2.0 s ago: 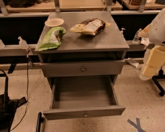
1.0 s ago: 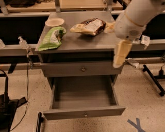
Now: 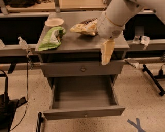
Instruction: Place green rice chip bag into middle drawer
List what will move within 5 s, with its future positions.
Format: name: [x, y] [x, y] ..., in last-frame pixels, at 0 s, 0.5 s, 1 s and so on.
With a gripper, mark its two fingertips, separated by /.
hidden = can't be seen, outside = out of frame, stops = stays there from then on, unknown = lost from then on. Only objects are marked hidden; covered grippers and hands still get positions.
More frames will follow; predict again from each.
robot gripper: [84, 29]/[104, 64] [68, 31]/[94, 61] [59, 32]/[87, 55] [53, 31]/[83, 50] [50, 28]/[81, 44] [47, 25]/[79, 37] [44, 24]/[75, 37] [43, 27]/[70, 39] [45, 30]/[65, 39] [47, 34]/[60, 39] [48, 34]/[57, 38]

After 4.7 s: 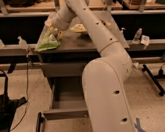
green rice chip bag: [50, 39] [49, 37] [49, 34] [52, 34] [56, 39] [58, 42] [63, 51] [67, 59] [72, 67] [78, 77] [79, 78]
robot gripper: [47, 35]/[58, 39] [48, 33]/[57, 37] [50, 30]/[58, 34] [54, 29]/[62, 34] [59, 34]/[66, 38] [60, 37]/[68, 41] [65, 47]/[73, 51] [70, 54]/[78, 58] [75, 62]/[82, 67] [82, 73]/[88, 78] [82, 74]/[89, 80]

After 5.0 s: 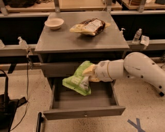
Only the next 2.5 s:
green rice chip bag: [79, 78] [81, 84] [84, 90] [87, 95] [88, 96] [89, 98]
robot gripper: [82, 74]/[89, 80] [85, 80]/[90, 85] [88, 86]/[92, 91] [90, 89]/[94, 96] [88, 86]/[93, 97] [86, 83]/[92, 99]

